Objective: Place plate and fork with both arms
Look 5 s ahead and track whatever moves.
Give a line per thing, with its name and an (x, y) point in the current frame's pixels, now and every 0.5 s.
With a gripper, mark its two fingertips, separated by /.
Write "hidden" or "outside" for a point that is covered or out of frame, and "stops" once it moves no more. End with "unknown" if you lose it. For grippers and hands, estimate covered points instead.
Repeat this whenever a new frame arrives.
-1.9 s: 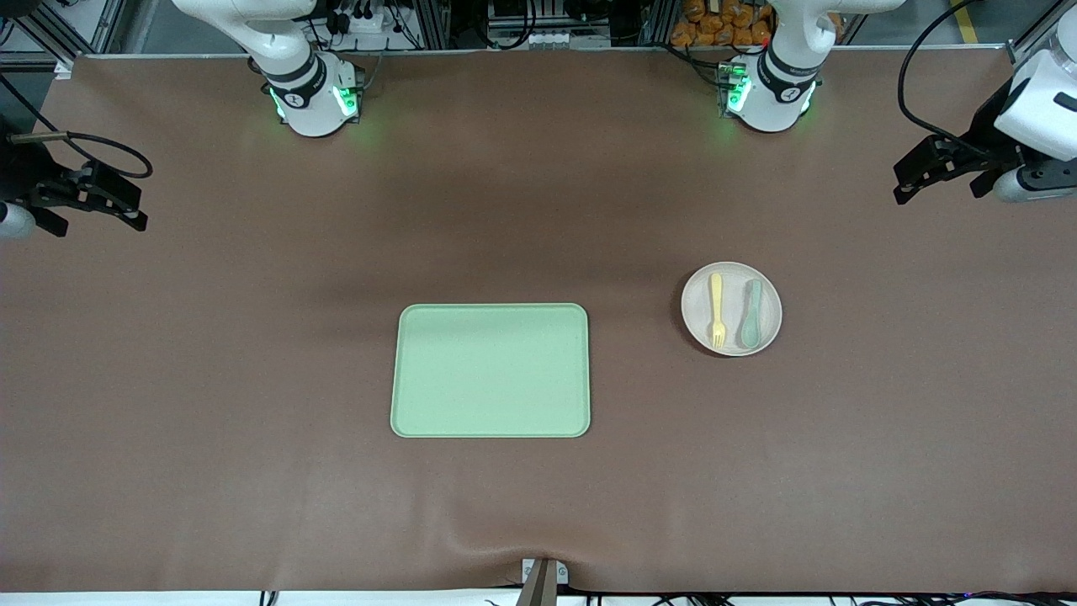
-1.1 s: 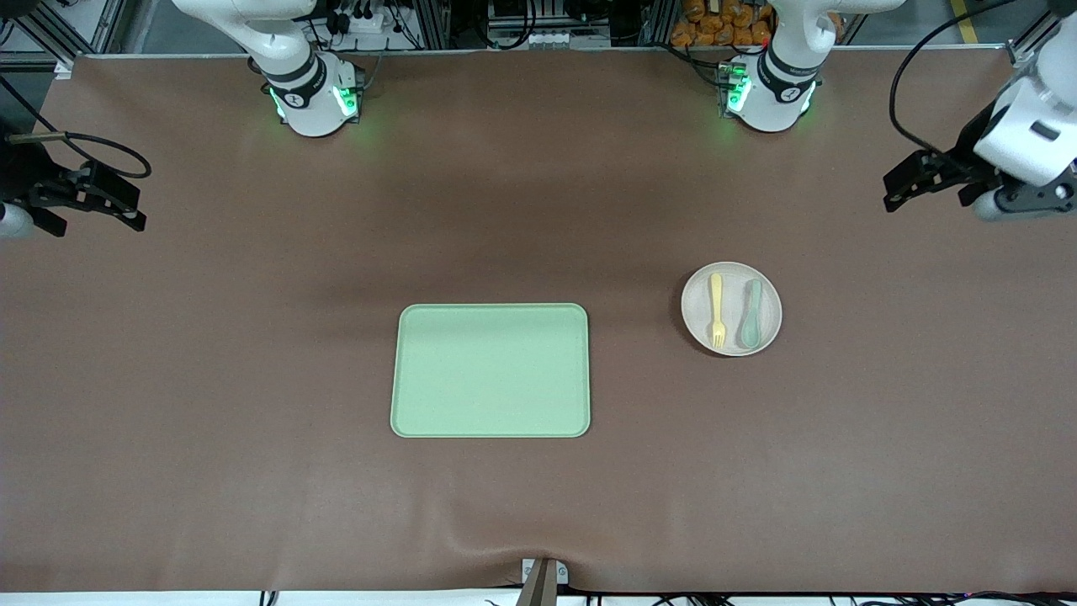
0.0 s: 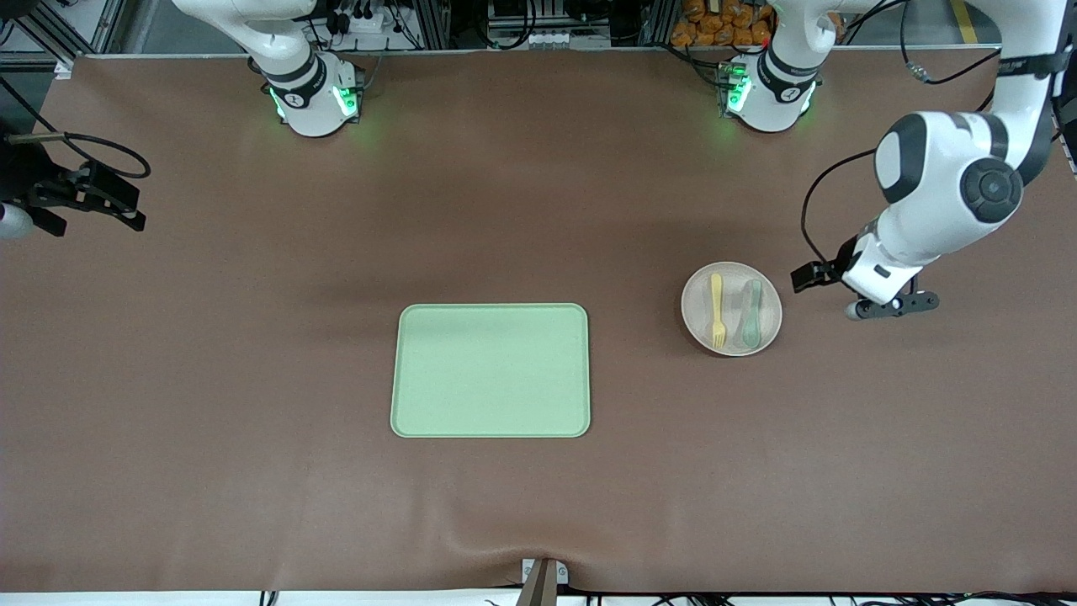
round beige plate: (732, 308) (732, 308) (732, 308) (732, 308) (730, 310) (725, 315) (720, 320) (706, 322) (678, 326) (642, 334) (603, 346)
yellow fork: (717, 310) (717, 310) (717, 310) (717, 310) (716, 312) (714, 317) (712, 323) (699, 325) (670, 328) (632, 336) (595, 348)
pale green spoon: (752, 315) (752, 315) (752, 315) (752, 315) (751, 316) (747, 319) (744, 322) (730, 325) (703, 332) (667, 342) (628, 353)
robot's left gripper: (799, 288)/(846, 281) (781, 309)/(824, 303) (779, 309)/(813, 304) (770, 312)/(796, 308) (770, 312)/(788, 309) (772, 312)/(779, 310) (766, 313)/(768, 312) (758, 321)/(760, 321) (743, 321)/(745, 321) (693, 339)/(695, 340) (623, 354)/(625, 354)

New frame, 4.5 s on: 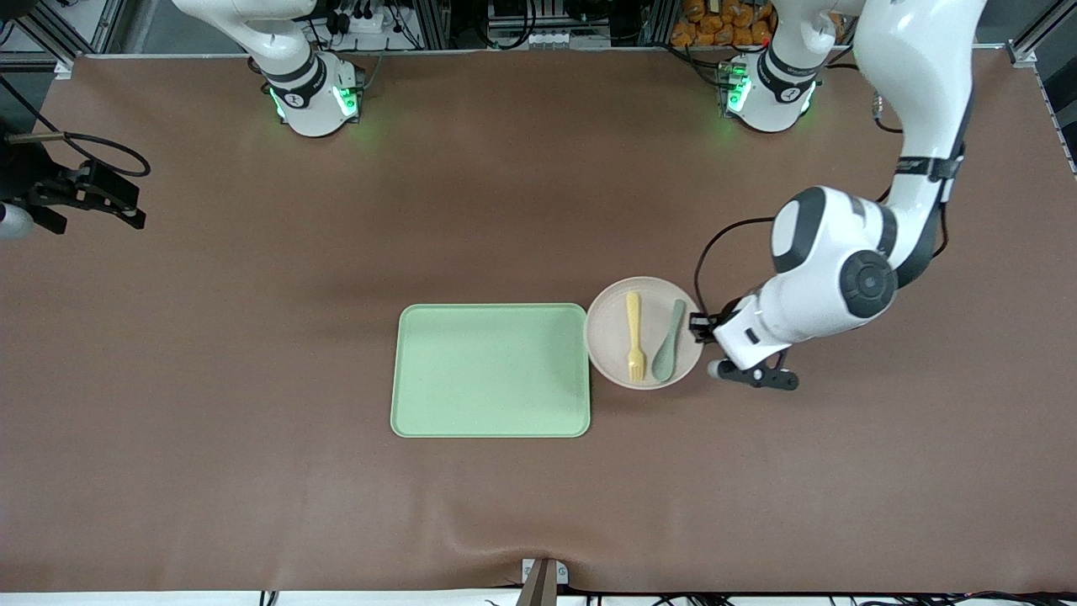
round beige plate: (644, 333) (605, 345) (567, 357) (528, 369) stops
yellow fork: (634, 335) (597, 347) (560, 360) (523, 372) stops
pale green spoon: (670, 342) (630, 352) (591, 363) (552, 374) (544, 368) stops
robot's left gripper: (698, 338)/(700, 338) (627, 354)/(629, 354) (591, 367)/(593, 367) (577, 367)/(579, 367) (568, 363)/(570, 363) (556, 364)/(579, 367) (581, 364)/(632, 371) (725, 299)/(788, 300) (877, 262)/(943, 254) (949, 233)/(1013, 224) (933, 221)/(1002, 214)
robot's right gripper: (68, 227)/(141, 222) (67, 227)/(140, 222) (67, 227)/(140, 222) (65, 227)/(138, 222) (70, 230)/(141, 225) (75, 234)/(146, 229) (119, 236)/(186, 225) (229, 276)/(292, 255) (339, 339)/(397, 315) (435, 371)/(485, 346) (464, 384)/(507, 362)

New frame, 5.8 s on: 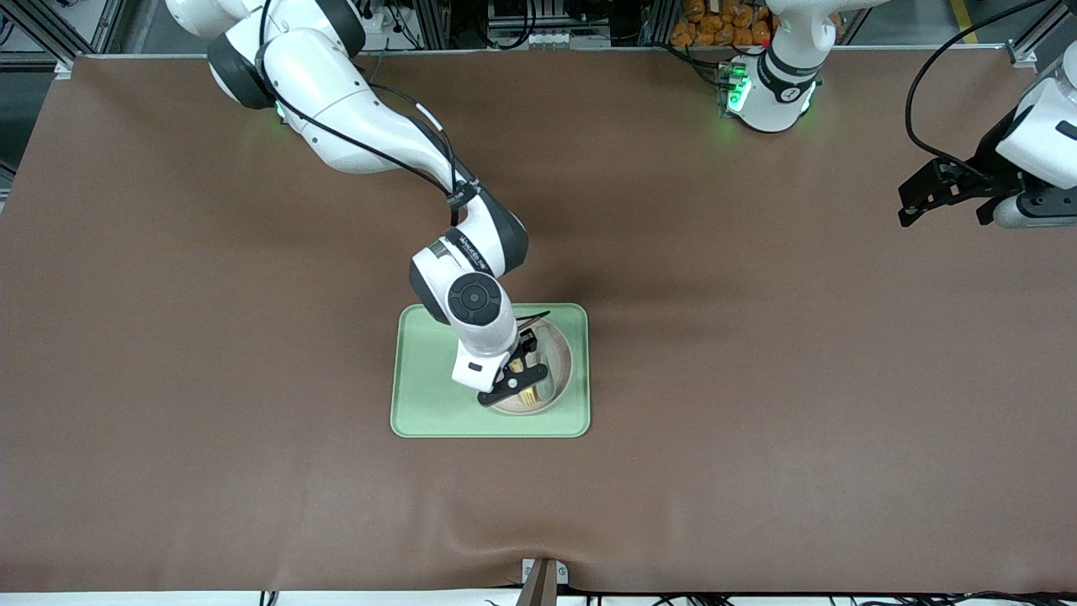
yellow fork: (517, 367) (517, 367) (517, 367) (517, 367) (517, 367) (514, 367) (479, 373) (445, 378) (438, 375) stops
robot's left gripper: (905, 221)/(976, 218) (912, 224)/(985, 224) (930, 225)/(1004, 224) (940, 224)/(1014, 222) (943, 224)/(1019, 221) stops
robot's right gripper: (491, 374)/(523, 359) (493, 374)/(522, 360) (500, 370)/(521, 360) (507, 366)/(521, 360) (511, 365)/(519, 362) (512, 364)/(520, 361) (471, 380)/(480, 377) (437, 380)/(446, 378) (434, 366)/(443, 365) (434, 364)/(446, 362) (413, 363)/(450, 357)

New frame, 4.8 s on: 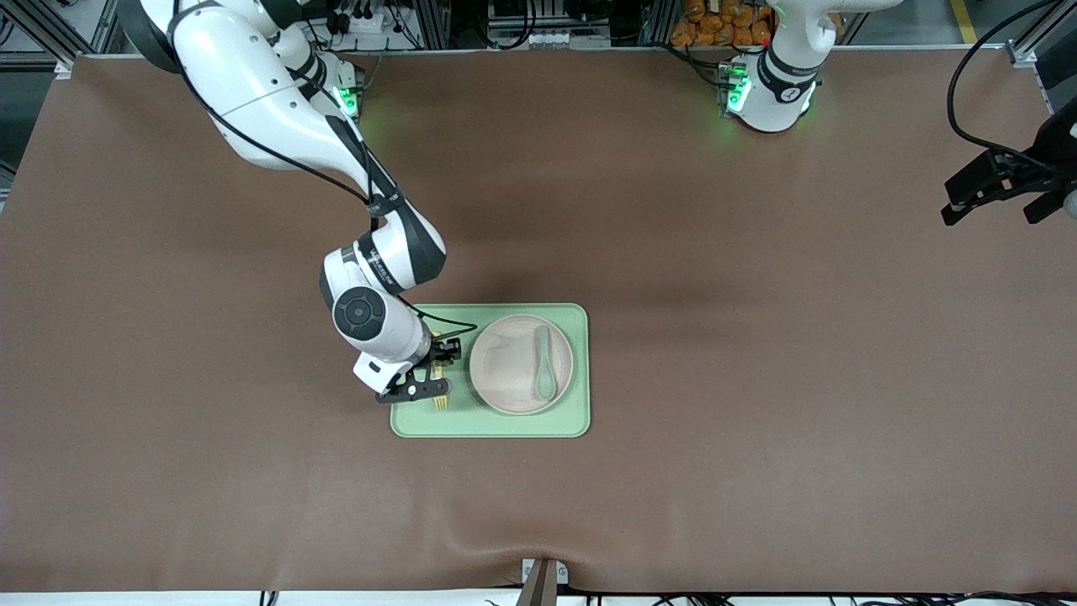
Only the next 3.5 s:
robot's left gripper: (948, 220)/(1024, 217) (947, 220)/(1023, 217) (946, 220)/(1022, 217) (933, 211)/(1009, 210) (923, 205)/(998, 204) (922, 200)/(997, 200) (921, 190)/(997, 190) (922, 189)/(999, 190)
robot's right gripper: (427, 365)/(452, 360) (345, 368)/(395, 362) (270, 356)/(323, 352) (209, 304)/(270, 300) (131, 235)/(199, 236) (124, 236)/(193, 238) (105, 233)/(175, 236) (94, 231)/(165, 233)

